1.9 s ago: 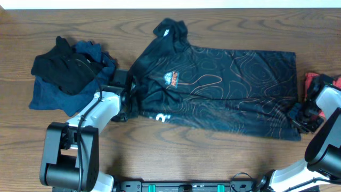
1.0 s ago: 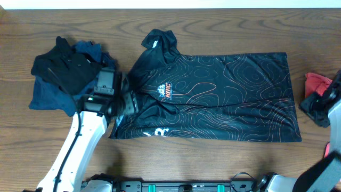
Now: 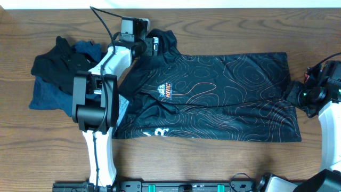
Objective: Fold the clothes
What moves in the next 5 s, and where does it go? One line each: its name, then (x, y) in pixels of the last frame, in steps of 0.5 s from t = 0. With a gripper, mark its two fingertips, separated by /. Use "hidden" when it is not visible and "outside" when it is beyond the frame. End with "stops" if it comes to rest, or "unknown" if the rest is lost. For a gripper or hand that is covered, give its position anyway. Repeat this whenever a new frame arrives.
black patterned jersey: (207, 95) (207, 95) (207, 95) (207, 95) (207, 95) (206, 102) (206, 108) (206, 114) stops
robot's left gripper: (140, 43)/(158, 45) (157, 48)/(158, 48) (153, 45)/(153, 45) (153, 47)/(153, 46) (152, 48)/(153, 48) (152, 53)/(153, 52) (145, 65)/(146, 65) (138, 98)/(138, 97) (137, 115)/(138, 115) (130, 120)/(135, 120) (130, 119)/(135, 118)
robot's right gripper: (283, 92)/(297, 100) (284, 90)/(297, 97) (284, 81)/(297, 88) (275, 49)/(290, 55) (273, 51)/(287, 56) (280, 56)/(280, 56) (295, 74)/(295, 74) (297, 99)/(297, 99) (292, 112)/(292, 112) (296, 115)/(308, 120) (282, 118)/(296, 125)

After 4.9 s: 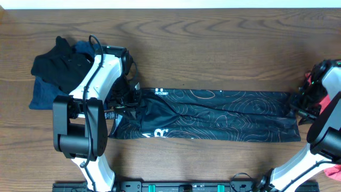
black patterned jersey: (206, 115) (206, 116) (201, 116) (197, 115) (192, 115) (189, 115) (189, 115) (189, 115) (189, 115) (188, 115) (180, 114)
robot's left gripper: (130, 119)/(135, 118) (130, 118)/(136, 118) (132, 117)/(137, 116) (132, 112)/(137, 112) (132, 112)/(137, 112) (132, 112)/(137, 112) (130, 112)/(141, 111) (130, 116)/(146, 115) (135, 116)/(143, 116) (142, 120)/(142, 120) (122, 106)/(123, 106)
robot's right gripper: (284, 117)/(298, 124) (286, 122)/(287, 122) (293, 121)/(293, 121) (278, 107)/(278, 107) (241, 104)/(241, 104) (212, 105)/(222, 105) (238, 105)/(247, 106) (260, 106)/(270, 108) (260, 106)/(270, 108) (260, 106)/(270, 108) (281, 101)/(292, 105)

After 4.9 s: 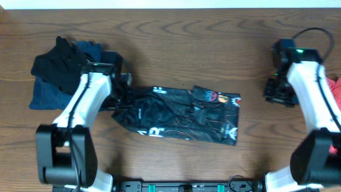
black patterned jersey: (178, 114) (184, 115) (190, 116) (194, 116) (194, 116) (194, 116) (195, 117) stops
robot's left gripper: (126, 108)/(127, 108) (148, 99)/(149, 99) (192, 109)/(193, 109) (206, 111)/(209, 112) (174, 89)/(180, 91) (147, 84)/(155, 84) (153, 88)/(161, 87) stops
robot's right gripper: (275, 102)/(286, 105) (285, 103)/(297, 106) (284, 103)/(295, 107) (283, 103)/(295, 106) (257, 95)/(267, 97) (197, 106)/(208, 100) (192, 125)/(201, 118) (212, 127)/(212, 127) (216, 136)/(235, 134) (211, 106)/(222, 107) (204, 106)/(219, 107)

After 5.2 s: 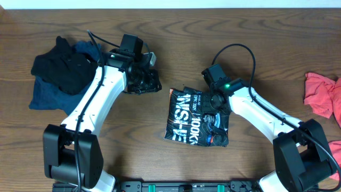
black patterned jersey: (198, 117) (198, 117) (198, 118) (199, 118) (199, 118) (204, 118) (212, 119) (214, 118) (193, 107) (147, 82) (114, 65)
robot's left gripper: (153, 89)/(161, 88) (153, 89)/(161, 88) (153, 89)/(161, 88) (152, 91)/(164, 91) (159, 108)/(173, 111) (180, 117)/(191, 122) (190, 116)/(200, 122) (193, 113)/(199, 115) (171, 100)/(171, 100) (117, 73)/(117, 73) (89, 46)/(90, 46)
robot's right gripper: (202, 105)/(217, 106) (205, 103)/(211, 104) (225, 106)/(225, 106) (234, 104)/(244, 107) (225, 110)/(236, 111) (225, 110)/(236, 111) stops

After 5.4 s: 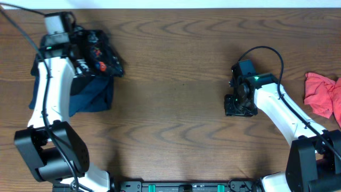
black patterned jersey: (85, 54) (80, 58) (76, 61) stops
robot's left gripper: (59, 49)/(60, 49) (24, 66)/(49, 59) (62, 42)/(93, 38) (78, 77)/(110, 75) (72, 114)/(107, 112) (79, 133)/(112, 132) (79, 134)/(112, 133) (79, 135)/(112, 133) (79, 135)/(112, 133) (79, 136)/(112, 134) (94, 115)/(122, 115)
robot's right gripper: (226, 112)/(237, 113) (225, 110)/(236, 111) (227, 73)/(251, 78) (260, 65)/(290, 71) (269, 108)/(300, 116) (263, 130)/(294, 137) (257, 107)/(288, 108) (251, 107)/(281, 106) stops

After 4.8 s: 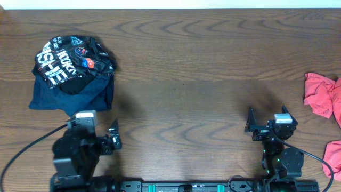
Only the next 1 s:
robot's left gripper: (87, 121)/(117, 120) (93, 106)/(122, 107) (95, 107)/(123, 108)

